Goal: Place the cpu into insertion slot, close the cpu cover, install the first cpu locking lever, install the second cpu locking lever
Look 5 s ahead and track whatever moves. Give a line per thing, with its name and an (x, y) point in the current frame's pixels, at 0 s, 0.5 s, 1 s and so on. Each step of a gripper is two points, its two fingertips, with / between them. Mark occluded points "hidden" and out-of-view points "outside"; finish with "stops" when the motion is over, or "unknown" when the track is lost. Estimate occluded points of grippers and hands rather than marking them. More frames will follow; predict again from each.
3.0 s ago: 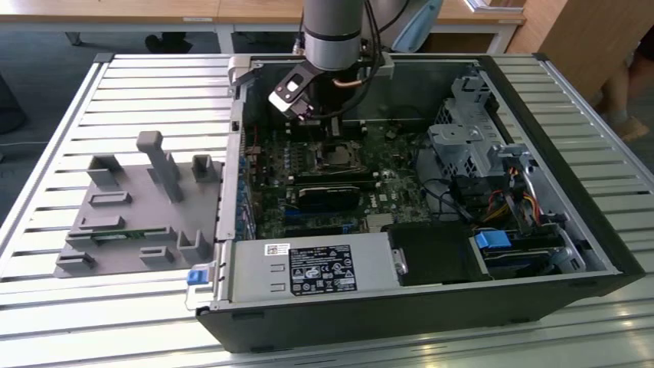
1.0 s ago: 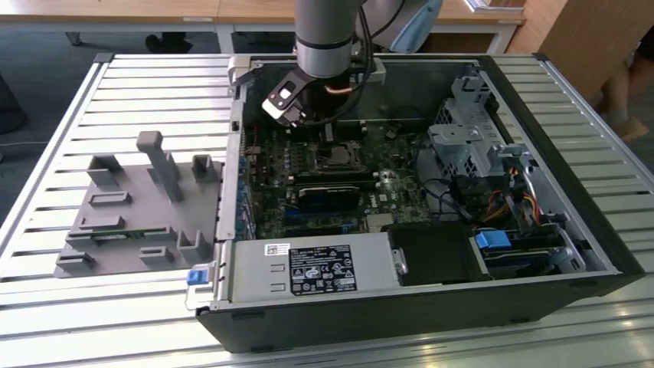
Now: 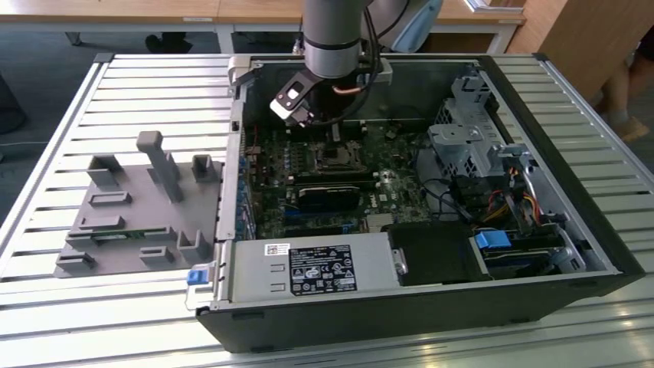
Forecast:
gripper: (329, 161)/(329, 161) (334, 161)/(334, 160) (336, 160)/(336, 160) (336, 157)/(336, 157) (338, 157)/(338, 157) (339, 157)/(339, 157) (339, 156)/(339, 156) (339, 155)/(339, 155) (339, 153)/(339, 153) (339, 151)/(339, 150) (340, 146)/(340, 146)

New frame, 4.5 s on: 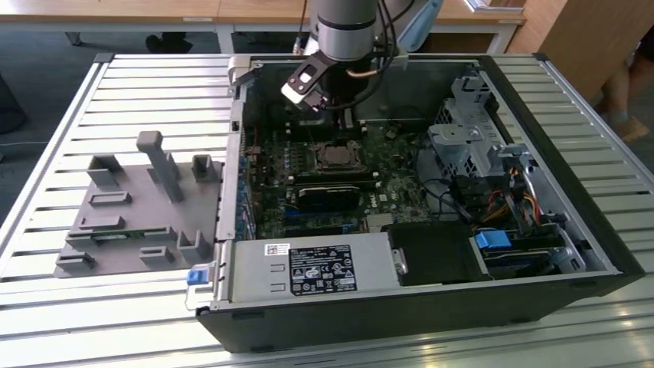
gripper: (339, 151)/(339, 150) (340, 146)/(340, 146) (341, 139)/(341, 139) (341, 133)/(341, 133) stops

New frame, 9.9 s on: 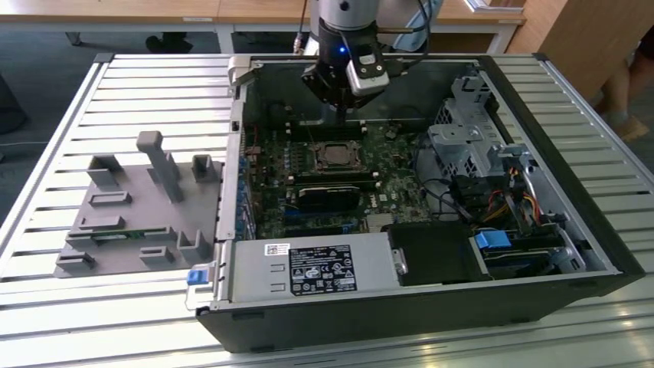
gripper: (340, 129)/(340, 129) (339, 129)/(339, 129) (338, 129)/(338, 129) (338, 129)/(337, 129) (337, 129)/(336, 129) (334, 129)/(334, 129) (325, 130)/(325, 130) (318, 131)/(317, 131) (311, 131)/(310, 131) (305, 132)/(305, 132) (301, 133)/(301, 133)

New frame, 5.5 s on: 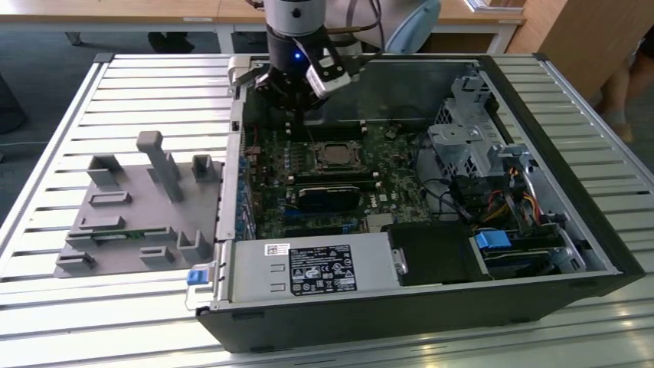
cpu locking lever: (311, 134) (311, 134) (311, 134) (311, 134) (311, 134) (313, 133) (318, 132) (332, 135) stops
gripper: (299, 133)/(299, 133) (298, 132)/(298, 132) (297, 131)/(296, 131) (296, 129)/(296, 129) (298, 129)/(297, 129) (303, 129)/(302, 129) (310, 129)/(309, 129) (319, 129)/(319, 129) (327, 129)/(327, 129) stops

